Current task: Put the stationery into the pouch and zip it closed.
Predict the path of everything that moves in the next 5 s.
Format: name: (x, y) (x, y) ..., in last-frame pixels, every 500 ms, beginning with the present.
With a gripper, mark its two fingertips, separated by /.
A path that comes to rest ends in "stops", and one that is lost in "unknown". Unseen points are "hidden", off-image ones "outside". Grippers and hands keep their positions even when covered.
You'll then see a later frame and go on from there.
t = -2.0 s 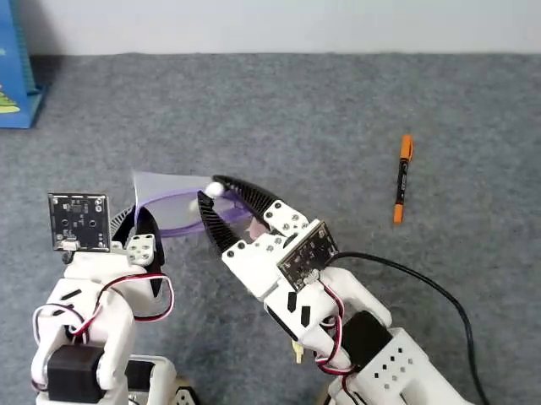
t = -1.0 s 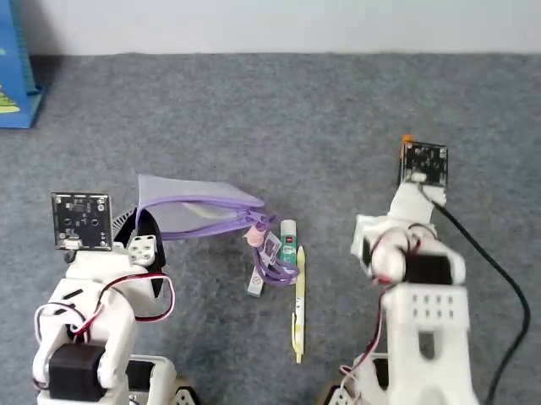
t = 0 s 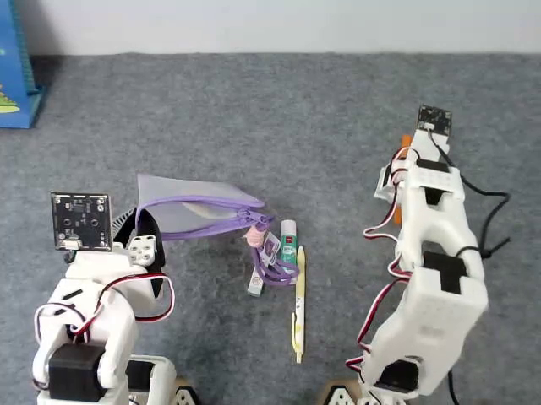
orange and black marker: (402, 179) (394, 189) (378, 245) (369, 271) (366, 269) (365, 267) (350, 266) (318, 257) (258, 215) (218, 164) (196, 198)
right gripper: (389, 186)/(412, 191) (390, 191)/(400, 193) (372, 247)/(383, 244) (360, 259)/(370, 254) (351, 256)/(364, 250) (348, 254)/(361, 248) (330, 244)/(342, 238) (294, 224)/(310, 216) (245, 188)/(269, 180) (210, 140)/(235, 133) (184, 181)/(205, 171)

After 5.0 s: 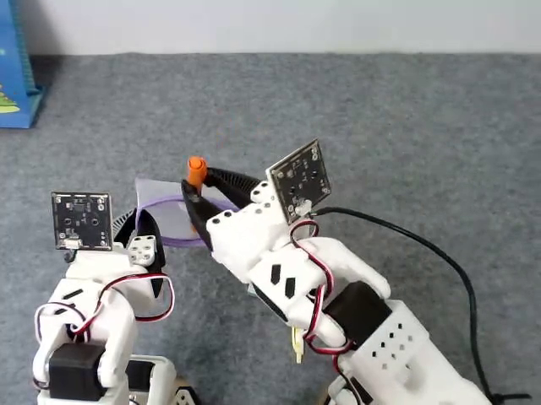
yellow and white pen: (299, 305) (299, 305) (299, 305) (299, 305) (300, 305) (307, 305) (320, 282) (290, 241) (231, 196) (199, 187) (192, 202)
right gripper: (184, 181)/(205, 171) (224, 205)/(246, 198) (264, 230)/(287, 225) (295, 252)/(318, 248) (292, 261)/(311, 257) (304, 258)/(315, 256) (313, 233)/(327, 231) (285, 207)/(302, 201) (227, 169)/(246, 160) (193, 165)/(210, 156) (191, 195)/(214, 178)

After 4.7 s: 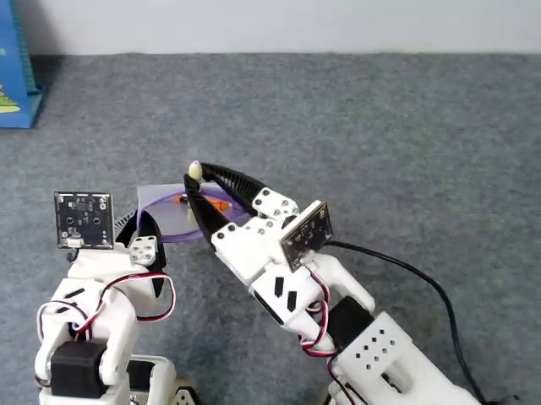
yellow and white pen: (193, 194) (191, 207) (189, 209) (185, 208) stops
green and white glue stick: hidden hidden (281, 250) (281, 250) (281, 250) (281, 250) (293, 253) (307, 246) (309, 230) (283, 220) (237, 205)
right gripper: (186, 175)/(202, 166) (194, 209)/(222, 186) (248, 214)/(274, 205) (296, 226)/(325, 223) (298, 233)/(325, 229) (279, 229)/(302, 226) (289, 231)/(308, 229) (305, 216)/(324, 215) (309, 186)/(332, 185) (282, 176)/(305, 171) (232, 167)/(252, 159)

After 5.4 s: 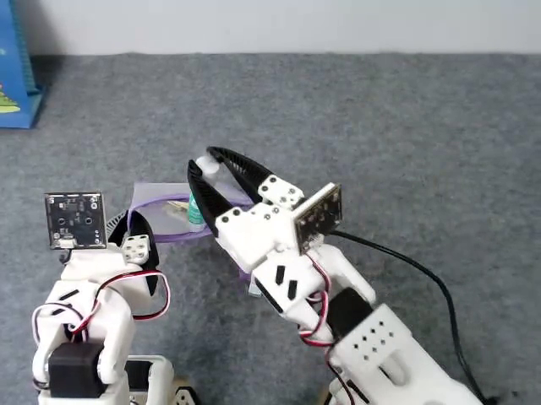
mesh pouch with purple zipper: (190, 211) (190, 213) (186, 215) (183, 216) (180, 216) (170, 216) (161, 216) stops
orange and black marker: hidden hidden hidden (186, 209) (184, 210) (173, 209) (164, 208) stops
yellow and white pen: (184, 208) hidden hidden (176, 211) (173, 211) (164, 212) (156, 213) stops
green and white glue stick: (201, 193) (198, 210) (191, 209) (176, 205) (156, 211) (142, 211) (134, 212) stops
small rectangular eraser: (260, 273) hidden hidden hidden hidden (260, 273) (260, 273) (260, 273) (249, 287) (247, 290) (247, 291)
left gripper: (128, 210)/(134, 211) (127, 210)/(134, 211) (125, 211)/(132, 212) (123, 212)/(130, 213) (119, 212)/(126, 213) (105, 214)/(112, 214) (94, 216)/(101, 216) stops
right gripper: (191, 160)/(209, 149) (191, 187)/(208, 174) (181, 195)/(197, 180) (178, 194)/(196, 175) (227, 197)/(251, 180) (283, 219)/(309, 216) (258, 254)/(285, 247) (251, 257)/(274, 251) (258, 261)/(272, 256) (250, 276)/(268, 269) (242, 284)/(262, 277)

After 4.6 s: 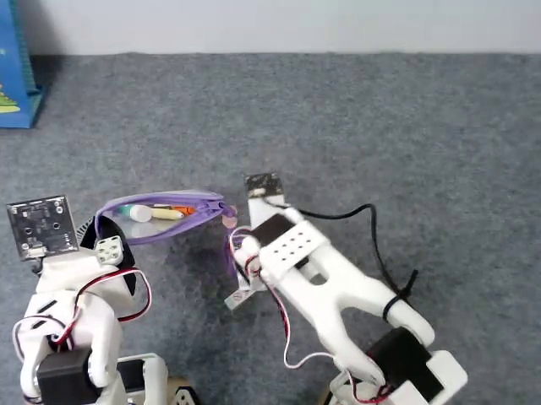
small rectangular eraser: (247, 290) (247, 291) (250, 292) (258, 291) (273, 278) (287, 266) (298, 254) (296, 247) (294, 239) (296, 234) (300, 229)
right gripper: (248, 279)/(267, 272) (240, 285)/(260, 278) (246, 283)/(263, 278) (259, 276)/(273, 274) (276, 272)/(289, 266) (293, 268)/(305, 258) (306, 262)/(318, 250) (306, 246)/(319, 240) (306, 230)/(320, 230) (304, 223)/(319, 223) (302, 218)/(318, 218)

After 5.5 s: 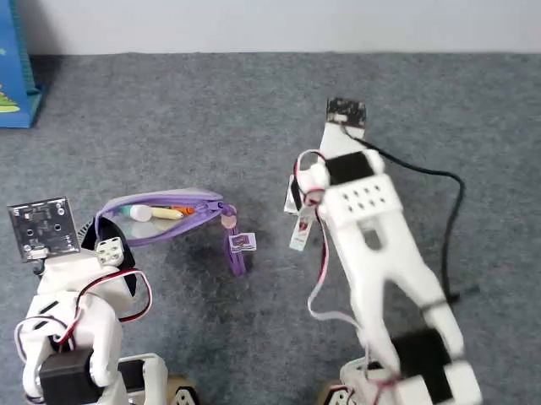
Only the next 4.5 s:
small rectangular eraser: (304, 224) (261, 215) (244, 206) (180, 205) (159, 195) (163, 200) (152, 216) (144, 218) (139, 219) (139, 219)
right gripper: (299, 213)/(316, 212) (249, 193)/(272, 188) (230, 192)/(254, 181) (169, 194)/(190, 175) (144, 191)/(162, 172) (149, 196)/(175, 170) (161, 198)/(185, 176) (210, 212)/(235, 197) (234, 226)/(260, 215) (223, 226)/(248, 214)

